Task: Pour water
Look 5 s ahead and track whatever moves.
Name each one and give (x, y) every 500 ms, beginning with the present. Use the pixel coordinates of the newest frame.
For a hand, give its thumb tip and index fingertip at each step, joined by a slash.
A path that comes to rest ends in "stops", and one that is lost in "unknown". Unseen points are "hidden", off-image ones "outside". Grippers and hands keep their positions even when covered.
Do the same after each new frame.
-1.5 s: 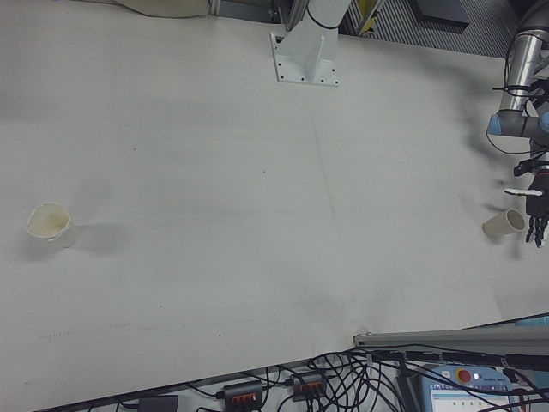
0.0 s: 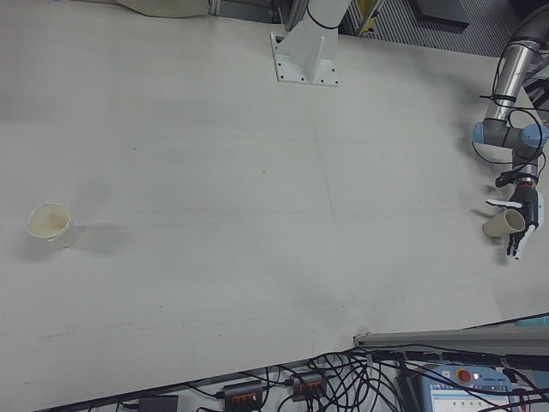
beige cup: (504, 224) (504, 224) (504, 224) (505, 224) (507, 223) (510, 223) (515, 214) (519, 205) (523, 197) (526, 190) (526, 190)
right robot hand: (486, 202)/(517, 258) (485, 204)/(513, 247) (485, 207)/(509, 236) (487, 210)/(509, 232) (491, 213)/(512, 231) (495, 215)/(514, 230) (499, 206)/(519, 220) (504, 197)/(525, 211) (508, 189)/(531, 203) (512, 180)/(536, 195) (512, 181)/(536, 195)

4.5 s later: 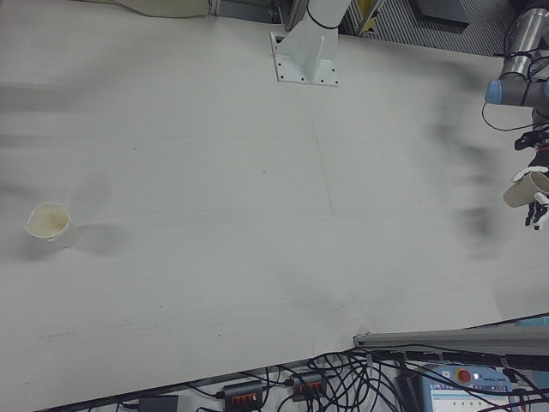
white paper cup: (51, 225) (51, 225) (51, 225) (51, 225) (51, 225) (51, 225) (51, 225) (52, 224) (54, 220) (55, 216) (55, 213)
left robot hand: outside outside outside (32, 189)/(1, 262) (46, 194)/(5, 261) (60, 198)/(16, 262) (71, 203)/(42, 265) (80, 206)/(59, 262) (75, 204)/(65, 256) (70, 201)/(70, 249) (68, 198)/(72, 243)

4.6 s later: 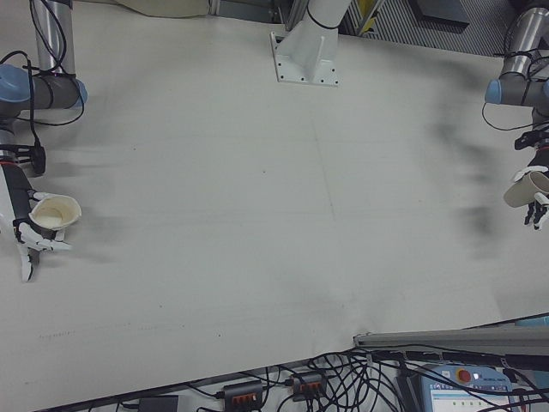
white paper cup: (56, 215) (55, 213) (54, 210) (55, 207) (65, 202) (75, 198) (101, 188) (149, 170) (187, 157) (224, 144) (256, 136)
beige cup: (526, 190) (521, 190) (517, 190) (508, 190) (477, 188) (446, 187) (415, 184) (385, 180) (356, 181) (327, 181) (309, 179)
left robot hand: (69, 200)/(71, 247) (68, 197)/(72, 242) (67, 194)/(72, 238) (69, 191)/(75, 233) (78, 185)/(87, 231) (88, 180)/(98, 228) (111, 171)/(125, 221) (156, 156)/(177, 205) (191, 146)/(217, 190) (227, 136)/(256, 175) (258, 130)/(292, 166)
right robot hand: (512, 180)/(536, 194) (507, 180)/(530, 195) (502, 180)/(525, 196) (492, 180)/(514, 196) (462, 177)/(480, 194) (431, 174)/(446, 191) (401, 171)/(412, 188) (372, 167)/(381, 184) (343, 167)/(349, 184) (314, 167)/(317, 184) (296, 165)/(298, 182)

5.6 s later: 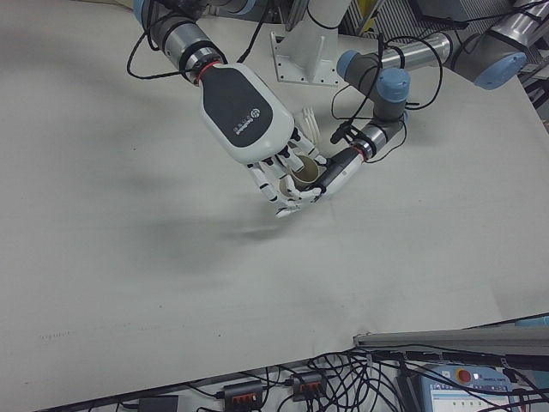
white paper cup: (287, 133) (290, 139) (288, 147) (284, 155) (274, 159) (261, 161) (190, 147) (106, 129) hidden hidden hidden
beige cup: (299, 175) (296, 170) (296, 169) (297, 170) (300, 166) (304, 160) (335, 162) (374, 167) (420, 182) (454, 194) (470, 200)
left robot hand: (287, 127)/(326, 162) (295, 133)/(322, 165) (294, 139)/(311, 172) (292, 147)/(304, 181) (281, 151)/(295, 189) (266, 153)/(284, 195) (197, 136)/(212, 192) (114, 114)/(124, 188) outside outside outside
right robot hand: (286, 161)/(287, 178) (283, 156)/(285, 173) (283, 155)/(285, 173) (284, 156)/(285, 173) (286, 152)/(288, 168) (288, 145)/(291, 161) (320, 147)/(326, 163) (360, 151)/(368, 166) (405, 167)/(417, 183) (438, 179)/(453, 196) (453, 186)/(469, 202)

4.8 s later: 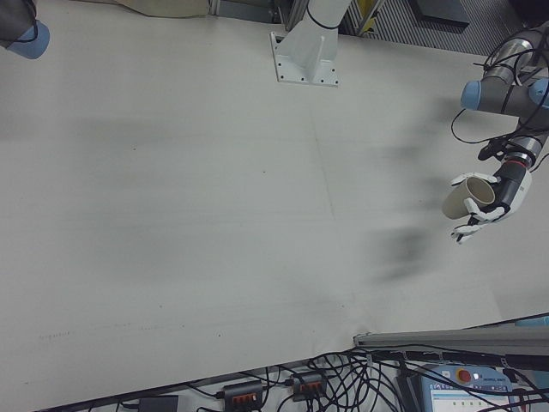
beige cup: (468, 198) (473, 204) (478, 209) (483, 214) (483, 216) stops
right robot hand: (451, 184)/(468, 200) (457, 190)/(473, 206) (463, 197)/(478, 213) (470, 204)/(483, 219) (470, 206)/(482, 221) (470, 207)/(482, 223) (469, 202)/(479, 226) (471, 193)/(479, 233) (489, 186)/(501, 245) (512, 181)/(528, 252) (533, 178)/(547, 254)

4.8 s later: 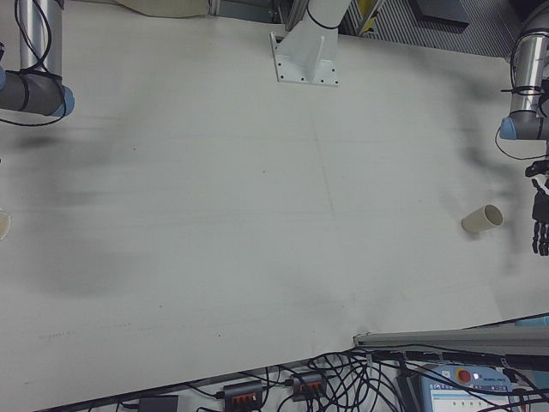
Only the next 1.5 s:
white paper cup: (0, 226) (4, 232) (6, 237) (6, 239)
left robot hand: outside (21, 217)/(15, 259) (29, 217)/(11, 265) (43, 217)/(3, 274)

